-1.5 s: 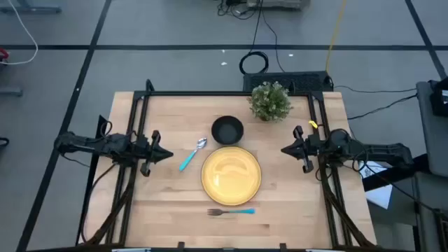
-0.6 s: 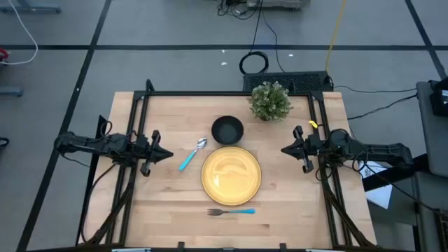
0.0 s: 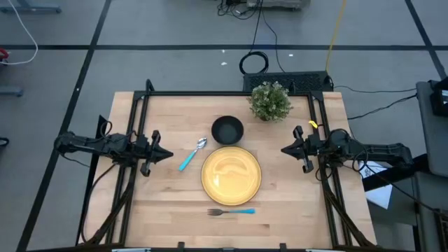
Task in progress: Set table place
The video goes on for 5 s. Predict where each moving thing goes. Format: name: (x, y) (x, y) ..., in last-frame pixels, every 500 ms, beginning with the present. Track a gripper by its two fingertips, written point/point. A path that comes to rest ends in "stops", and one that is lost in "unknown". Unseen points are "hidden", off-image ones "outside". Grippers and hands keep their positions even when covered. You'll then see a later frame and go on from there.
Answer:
robot's left gripper: (173, 155)/(173, 155) (173, 155)/(173, 155) (173, 155)/(173, 155) (173, 155)/(173, 155) (173, 155)/(173, 155) (173, 155)/(173, 155) (173, 155)/(173, 155) (172, 154)/(172, 154) (173, 148)/(173, 148) (166, 137)/(166, 137) (169, 134)/(169, 135)
robot's right gripper: (281, 151)/(281, 151) (281, 151)/(281, 151) (281, 151)/(281, 151) (281, 151)/(281, 151) (281, 151)/(281, 151) (281, 151)/(281, 151) (281, 151)/(281, 151) (281, 151)/(281, 151) (282, 150)/(282, 150) (286, 142)/(286, 142) (276, 134)/(276, 134)

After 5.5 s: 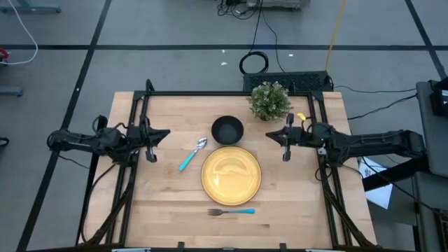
robot's left gripper: (171, 131)/(171, 132) (172, 132)/(172, 132) (178, 126)/(178, 126) (192, 129)/(192, 129) (200, 123)/(200, 123) (211, 121)/(211, 121) (211, 120)/(211, 120) (217, 116)/(217, 116) (220, 120)/(220, 120) stops

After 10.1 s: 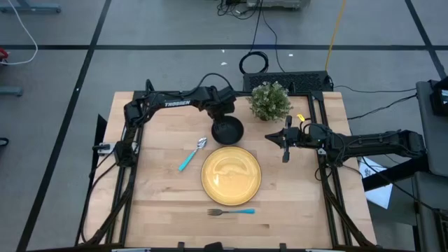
black bowl: (227, 130) (226, 131) (224, 131) (221, 127) (220, 125) (220, 127) (220, 136) (222, 148) (224, 160) (227, 164) (230, 168)
robot's left gripper: (222, 117)/(223, 120) (222, 118)/(222, 119) (221, 117)/(221, 117) (219, 112)/(219, 112) (216, 109)/(216, 110) (217, 109)/(217, 109) (217, 121)/(217, 121) (225, 135)/(225, 135) (226, 142)/(226, 142) (224, 145)/(224, 146) (226, 154)/(226, 155)

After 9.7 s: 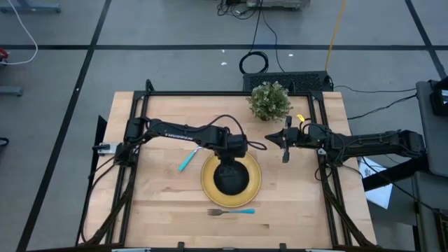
robot's left gripper: (233, 161)/(233, 161) (234, 161)/(234, 161) (235, 160)/(235, 160) (234, 160)/(234, 160) (234, 159)/(234, 160) (234, 159)/(234, 161) (234, 154)/(234, 163) (233, 154)/(233, 163) (233, 152)/(233, 163) (235, 150)/(235, 161) (234, 137)/(234, 149)

